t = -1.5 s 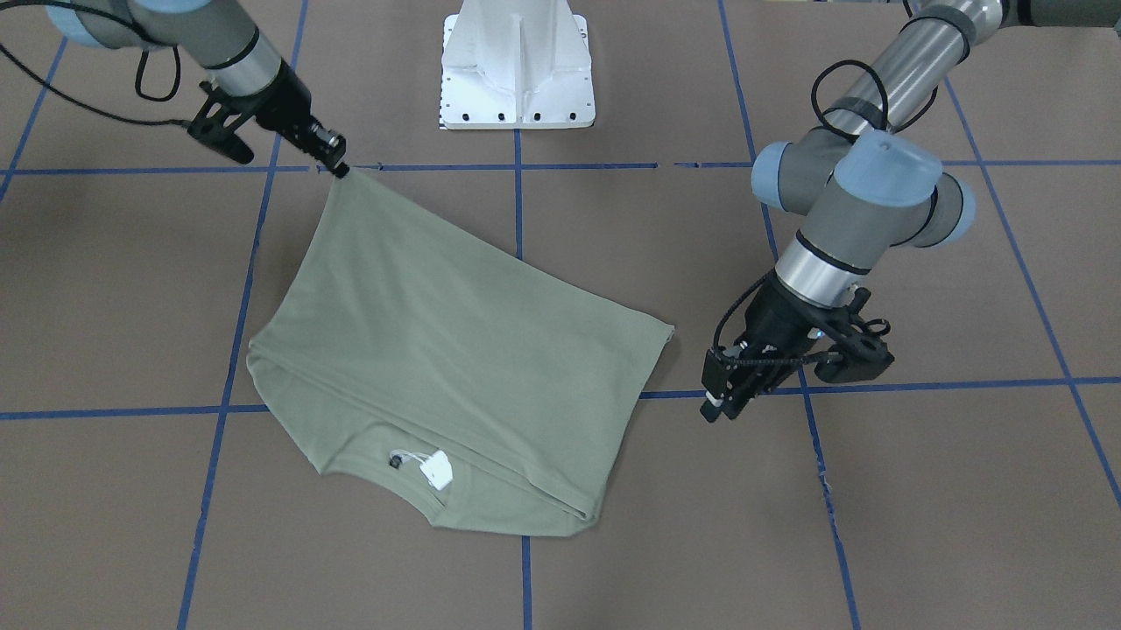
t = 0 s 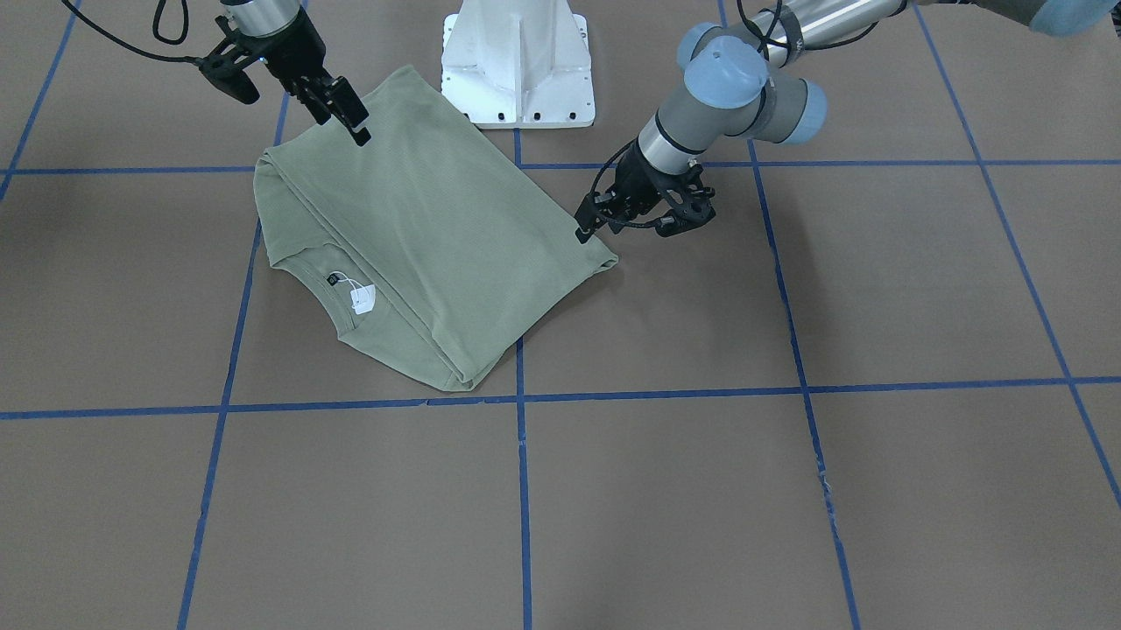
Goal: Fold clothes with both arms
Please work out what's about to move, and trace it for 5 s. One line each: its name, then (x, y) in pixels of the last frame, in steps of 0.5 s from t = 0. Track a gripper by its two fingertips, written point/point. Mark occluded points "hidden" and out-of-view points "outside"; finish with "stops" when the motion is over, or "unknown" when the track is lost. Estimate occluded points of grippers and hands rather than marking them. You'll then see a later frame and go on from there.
green t-shirt: (422, 233) (422, 233) (425, 236) (462, 282) (489, 320) (501, 344) (514, 368) (518, 376) stops
robot's left gripper: (611, 233)/(579, 241) (608, 243)/(580, 251) (601, 261)/(598, 262) (630, 327)/(627, 327) (637, 474)/(634, 474) (654, 523)/(644, 526) (679, 484)/(649, 491) (678, 471)/(648, 476) (683, 456)/(654, 460) stops
robot's right gripper: (367, 142)/(330, 123) (363, 165)/(326, 147) (363, 167)/(327, 149) (369, 166)/(332, 149) (393, 175)/(356, 158) (403, 182)/(365, 165) (428, 199)/(391, 183) (454, 209)/(419, 190) (461, 216)/(427, 195) (456, 224)/(422, 203) (454, 225)/(431, 210)

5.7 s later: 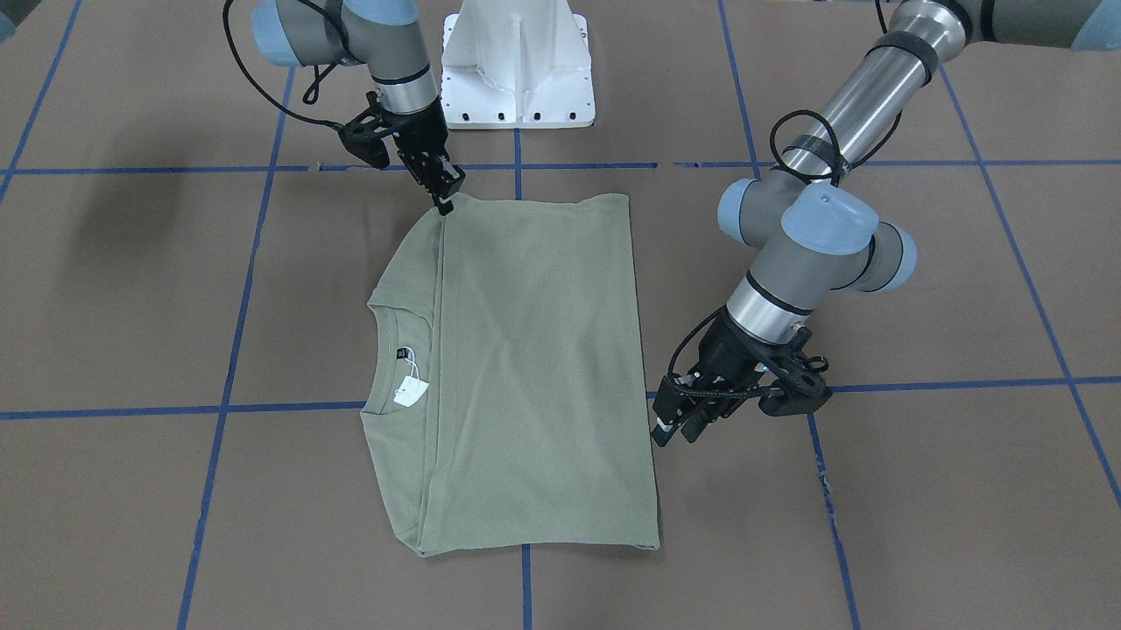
green t-shirt: (518, 376) (518, 376) (518, 376) (518, 376) (518, 376) (518, 374) (517, 366) (514, 346) (511, 325) (510, 322) (512, 342)
robot's left gripper: (685, 441)/(657, 444) (671, 332)/(648, 335) (629, 224)/(608, 229) (635, 208)/(615, 214) (630, 203)/(613, 208) (617, 201)/(617, 201) (614, 185)/(614, 185) (599, 109)/(599, 109) (583, 118)/(583, 118) (613, 206)/(612, 206) (641, 276)/(640, 276)
robot's right gripper: (447, 215)/(446, 214) (446, 209)/(444, 209) (442, 207)/(440, 206) (441, 206)/(439, 205) (441, 206)/(439, 205) (440, 206)/(439, 205) (440, 198)/(439, 197) (428, 145)/(426, 144) (424, 156)/(423, 155) (421, 246)/(420, 245) (431, 312)/(430, 310)

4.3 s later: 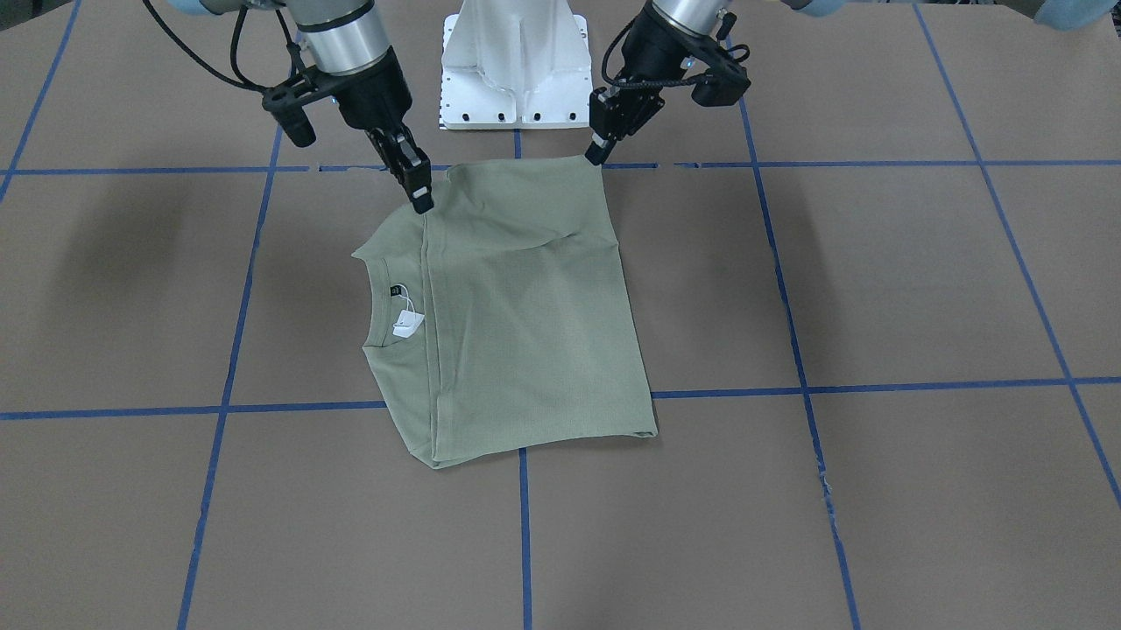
green t-shirt: (510, 313) (511, 333) (513, 353) (513, 361) (513, 367) stops
robot's left gripper: (593, 166)/(592, 166) (634, 248)/(633, 248) (646, 308)/(645, 309) (649, 360)/(647, 361) (680, 429)/(674, 431) (725, 436)/(678, 451) (834, 420)/(773, 416) (1055, 370)/(984, 349) outside outside outside
robot's right gripper: (426, 212)/(424, 211) (427, 284)/(426, 283) (432, 341)/(431, 340) (434, 379)/(433, 377) (429, 441)/(423, 434) (356, 503)/(316, 470) (205, 495)/(146, 466) outside outside outside outside

